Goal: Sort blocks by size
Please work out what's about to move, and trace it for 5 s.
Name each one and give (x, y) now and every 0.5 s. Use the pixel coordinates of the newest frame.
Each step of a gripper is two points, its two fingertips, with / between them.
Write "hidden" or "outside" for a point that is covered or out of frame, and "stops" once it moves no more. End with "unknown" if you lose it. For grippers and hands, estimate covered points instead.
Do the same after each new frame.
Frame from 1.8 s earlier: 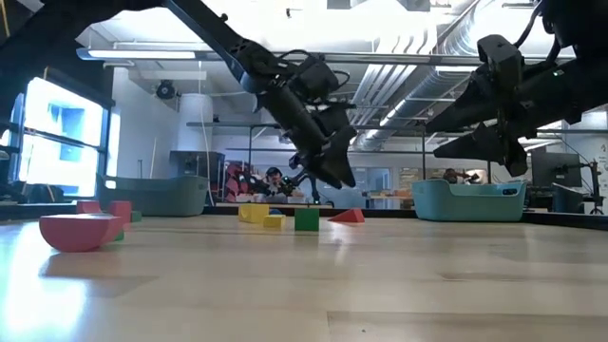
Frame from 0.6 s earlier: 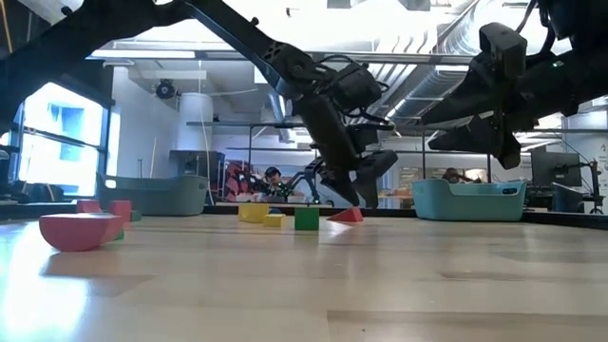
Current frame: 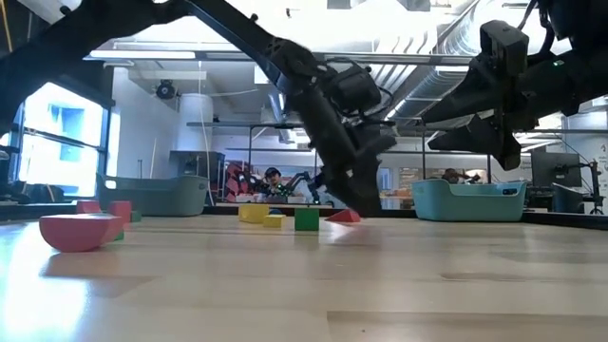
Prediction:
green wedge block: (307, 219) (307, 219) (307, 219) (307, 219) (300, 220) (241, 222) (205, 223) (205, 223) (205, 223) (206, 223) (205, 157)
robot's left gripper: (369, 213)/(379, 210) (325, 172)/(326, 174) (311, 186)/(299, 187) (325, 200)/(326, 198) (298, 217)/(299, 214) (208, 203)/(202, 201) (169, 165)/(179, 165) (158, 203)/(195, 186) (184, 238)/(221, 240) (179, 233)/(208, 236) (195, 169)/(205, 172)
robot's right gripper: (421, 120)/(427, 144) (423, 120)/(428, 144) (430, 117)/(433, 142) (433, 112)/(436, 137) (435, 110)/(438, 136) (438, 110)/(439, 136) (442, 114)/(443, 137) (440, 114)/(441, 133) stops

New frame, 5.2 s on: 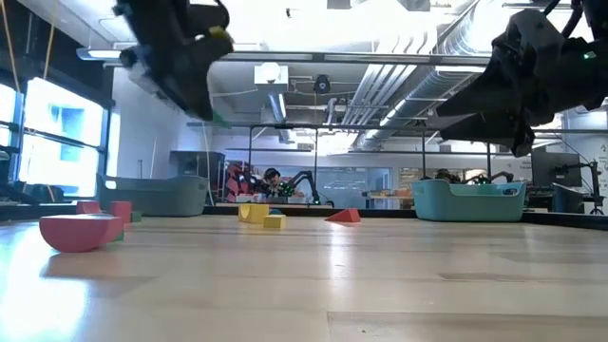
long flat yellow block: (275, 221) (275, 221) (275, 221) (275, 221) (275, 221) (275, 221) (275, 221) (277, 221) (287, 221) (302, 222) (318, 223)
robot's left gripper: (196, 116)/(204, 118) (144, 138)/(152, 141) (135, 177)/(142, 182) (148, 186)/(160, 193) (182, 119)/(198, 120) (256, 77)/(267, 66) (256, 84)/(267, 73) (251, 79)/(264, 73) (252, 81)/(265, 72) (255, 76)/(267, 64) (255, 78)/(267, 66)
robot's right gripper: (436, 112)/(439, 133) (436, 113)/(439, 132) (435, 112)/(439, 132) (436, 112)/(439, 133) (418, 36)/(421, 62) (419, 50)/(424, 65) (389, 131)/(394, 135) (296, 169)/(305, 171) (267, 214)/(277, 213) (311, 184)/(319, 180) (320, 174)/(333, 176)

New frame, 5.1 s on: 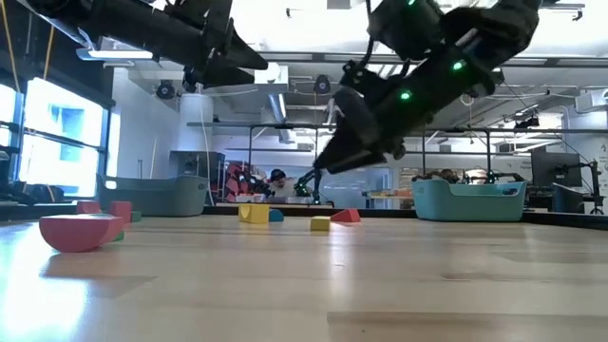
long flat yellow block: (320, 223) (320, 223) (320, 223) (332, 224) (358, 224) (359, 224) (356, 224) (372, 224) (373, 224) (381, 224) (408, 225)
robot's right gripper: (315, 169)/(328, 172) (339, 224)/(349, 221) (315, 174)/(329, 177) (290, 216)/(304, 217) (350, 199)/(357, 193) (381, 194)/(393, 193) (331, 218)/(350, 216) (347, 202)/(366, 196) (365, 199)/(386, 196) (358, 220)/(378, 218) (392, 234)/(393, 234)

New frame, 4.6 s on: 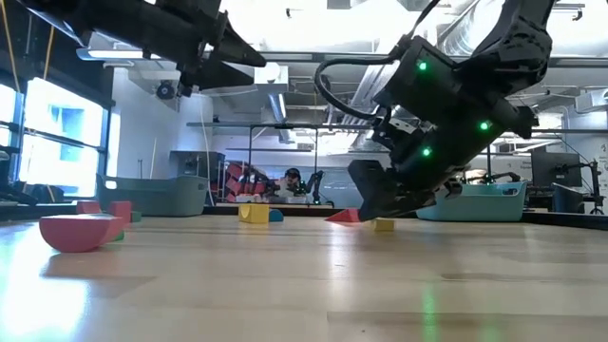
long flat yellow block: (383, 224) (414, 225) (435, 225) (435, 225) (423, 205) (414, 180) (433, 144) (461, 187) hidden hidden hidden
robot's left gripper: (254, 80)/(265, 64) (253, 82)/(263, 66) (250, 89)/(261, 75) (249, 92)/(259, 78) (250, 89)/(261, 74) (250, 89)/(261, 75) (250, 89)/(261, 74) (250, 89)/(261, 74) (250, 89)/(261, 74) (250, 89)/(261, 74) (252, 85)/(262, 68)
robot's right gripper: (363, 224)/(381, 221) (398, 229)/(398, 228) (418, 171)/(418, 171) (427, 213)/(435, 212) (461, 244)/(464, 242) (412, 177)/(417, 180) (445, 133)/(451, 132) (466, 190)/(472, 188) (464, 194)/(474, 190) (434, 129)/(445, 127) (371, 107)/(376, 108)

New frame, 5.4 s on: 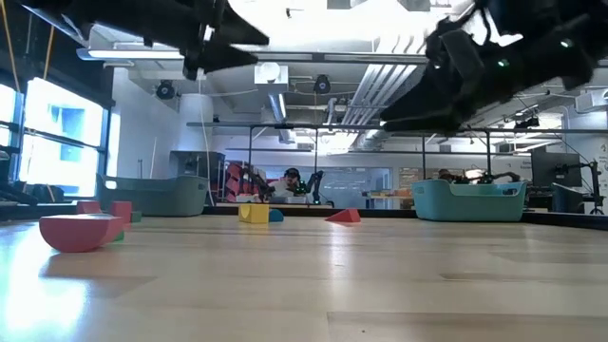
red wedge block: (345, 217) (345, 217) (345, 217) (345, 217) (345, 217) (345, 217) (345, 217) (345, 217) (345, 217) (340, 213) (321, 176)
robot's left gripper: (258, 57)/(268, 40) (261, 57)/(272, 44) (248, 72)/(261, 67) (301, 112)/(310, 107) (344, 164)/(352, 153) (345, 193)/(361, 187) (342, 177)/(350, 176) (300, 146)/(306, 144) (246, 154)/(252, 150) (262, 141)/(267, 137) (270, 97)/(267, 92)
robot's right gripper: (380, 118)/(383, 128) (375, 112)/(381, 119) (373, 122)/(383, 124) (375, 134)/(383, 136) (387, 156)/(395, 155) (397, 152)/(406, 150) (394, 156)/(402, 157) (377, 170)/(384, 172) (337, 208)/(356, 206) (341, 230)/(348, 229) (312, 175)/(314, 179)

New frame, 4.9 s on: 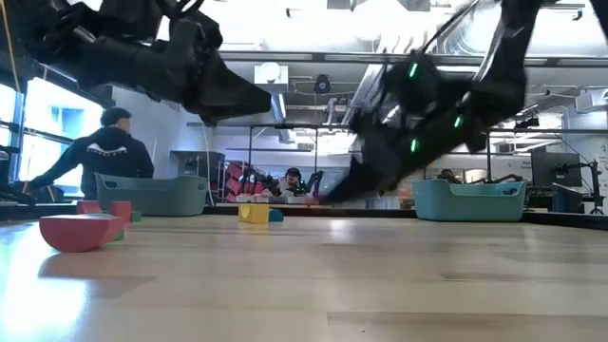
red wedge block: (324, 198) (311, 88) (311, 86) (310, 81) (315, 82) (273, 62) (194, 119) (152, 181) (148, 181) hidden hidden
robot's left gripper: (271, 106)/(270, 99) (279, 31)/(266, 40) (292, 52)/(284, 80) (326, 68)/(323, 91) (332, 81)/(331, 86) (291, 63)/(292, 67) (186, 121)/(189, 122) (149, 183)/(152, 184) (145, 185)/(153, 190) (152, 142)/(163, 146) (238, 98)/(246, 94)
robot's right gripper: (320, 204)/(324, 206) (312, 88)/(310, 99) (313, 83)/(310, 95) (313, 75)/(310, 89) (319, 78)/(314, 97) (350, 120)/(344, 147) (347, 138)/(345, 157) (347, 138)/(344, 156) (347, 138)/(345, 157) (345, 138)/(344, 154) (341, 137)/(342, 152)

